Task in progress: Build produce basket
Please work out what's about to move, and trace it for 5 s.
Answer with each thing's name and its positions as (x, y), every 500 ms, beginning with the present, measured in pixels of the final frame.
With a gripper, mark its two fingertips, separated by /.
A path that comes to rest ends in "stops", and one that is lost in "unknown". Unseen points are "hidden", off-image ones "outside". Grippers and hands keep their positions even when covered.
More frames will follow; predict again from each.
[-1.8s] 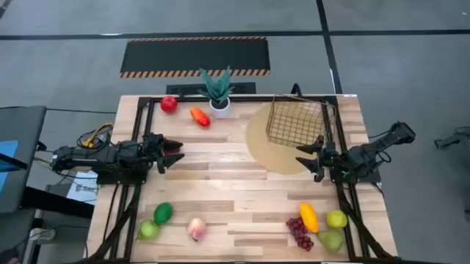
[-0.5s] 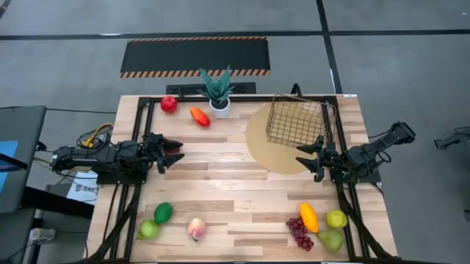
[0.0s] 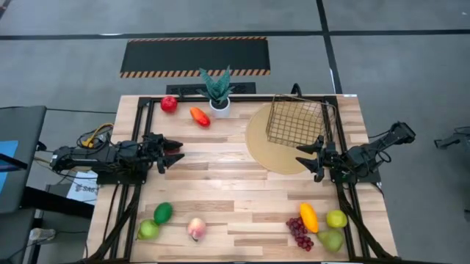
robot's left gripper: (183, 145)/(185, 155) (183, 145)/(185, 155) (183, 144)/(185, 153) (183, 144)/(185, 153) (183, 144)/(185, 153) (183, 144)/(184, 149) (182, 141)/(183, 143) (181, 140)/(182, 141) (179, 135)/(180, 135) (176, 131)/(175, 132) (168, 121)/(169, 124)
robot's right gripper: (296, 158)/(297, 147) (296, 158)/(297, 147) (296, 158)/(297, 147) (296, 158)/(297, 147) (296, 158)/(297, 147) (296, 157)/(297, 147) (296, 155)/(296, 148) (296, 155)/(296, 147) (298, 143)/(299, 137) (312, 124)/(312, 117) (311, 113)/(316, 102)

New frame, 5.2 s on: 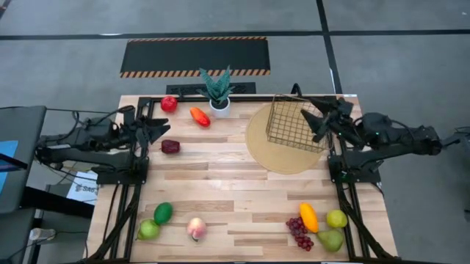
robot's left gripper: (170, 120)/(172, 126) (164, 117)/(170, 126) (169, 126)/(173, 135) (165, 129)/(174, 137) (160, 126)/(173, 133) (167, 134)/(178, 143) (169, 142)/(180, 150) (170, 142)/(180, 152) (172, 144)/(181, 155) (164, 151)/(173, 163) (164, 147)/(173, 161)
robot's right gripper: (300, 110)/(309, 98) (288, 119)/(298, 108) (267, 141)/(275, 129) (245, 126)/(254, 113) (243, 120)/(253, 108) (242, 122)/(253, 110) stops

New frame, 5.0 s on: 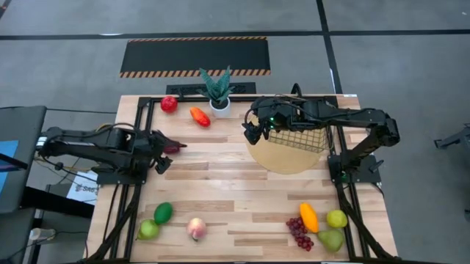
dark red fruit: (170, 147) (170, 147) (170, 147) (170, 147) (172, 146) (194, 151) (198, 155) (205, 161) (226, 172) (247, 183) (258, 186)
robot's left gripper: (163, 147)/(173, 161) (165, 148)/(174, 161) (156, 143)/(166, 156) (155, 137)/(170, 146) (155, 139)/(170, 145) (188, 152)/(200, 155) (173, 142)/(186, 146) (196, 154)/(207, 158) (207, 158)/(216, 163) (194, 146)/(203, 150) (192, 147)/(202, 152)
robot's right gripper: (242, 124)/(253, 113) (232, 119)/(242, 107) (207, 137)/(214, 124) (208, 138)/(215, 124) (212, 141)/(219, 127) (216, 145)/(222, 130) (215, 144)/(220, 129) (217, 147)/(222, 132) (228, 157)/(232, 142) (259, 178)/(257, 162) (263, 195)/(261, 179)

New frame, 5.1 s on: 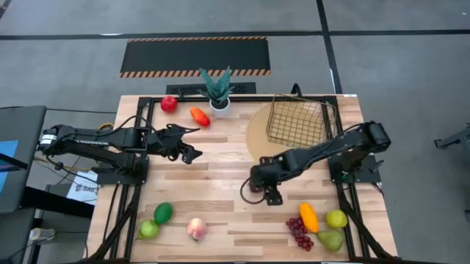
dark red fruit: (257, 184) (264, 161) (269, 148) (269, 147) (269, 147) (269, 147) (272, 150) (272, 150) (277, 153) (281, 155) (282, 155)
robot's left gripper: (192, 147)/(202, 153) (191, 147)/(201, 153) (191, 146)/(201, 152) (216, 139)/(223, 147) (252, 142)/(256, 154) (263, 141)/(267, 154) (259, 182)/(256, 190) (261, 145)/(264, 159) (265, 145)/(268, 158) (266, 183)/(261, 192) (259, 170)/(256, 181)
robot's right gripper: (263, 198)/(260, 180) (262, 197)/(261, 178) (268, 171)/(274, 154) (272, 170)/(279, 154) (278, 170)/(288, 155) (280, 179)/(290, 164) (284, 172)/(294, 156) (282, 172)/(292, 155) (282, 177)/(292, 160) (289, 172)/(299, 155) (284, 168)/(297, 155)

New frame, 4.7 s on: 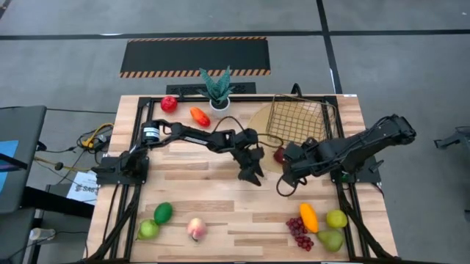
dark red fruit: (282, 155) (282, 155) (279, 157) (275, 159) (269, 161) (267, 164) (268, 147) (294, 114) hidden hidden hidden
robot's left gripper: (263, 178)/(260, 187) (256, 163)/(253, 175) (253, 153)/(251, 167) (251, 153)/(249, 167) (249, 154)/(248, 168) (245, 151)/(244, 165) (232, 128)/(233, 144) (210, 113)/(215, 129) (207, 112)/(212, 129) stops
robot's right gripper: (287, 170)/(298, 154) (280, 166)/(293, 153) (277, 166)/(288, 152) (274, 169)/(284, 155) (272, 171)/(278, 162) (269, 178)/(273, 171) (268, 156)/(274, 150) (292, 124)/(300, 120) (303, 131)/(311, 127) (304, 136)/(314, 130) (297, 133)/(306, 128)

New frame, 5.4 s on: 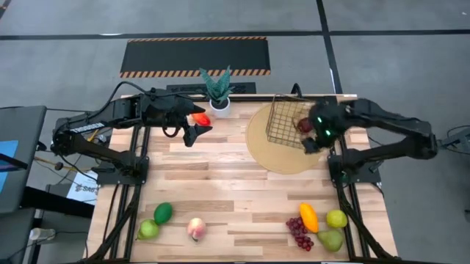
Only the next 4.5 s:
yellow-orange mango: (308, 217) (308, 217) (309, 216) (311, 215) (312, 210) (312, 195) (314, 161) (315, 126) (313, 130) (311, 133)
robot's right gripper: (305, 155)/(314, 151) (317, 193)/(332, 187) (305, 217)/(323, 209) (301, 219)/(318, 213) (305, 216)/(316, 212) (303, 194)/(314, 190) (306, 145)/(317, 140) (309, 128)/(317, 119) (304, 131)/(308, 121) (307, 139)/(311, 129)

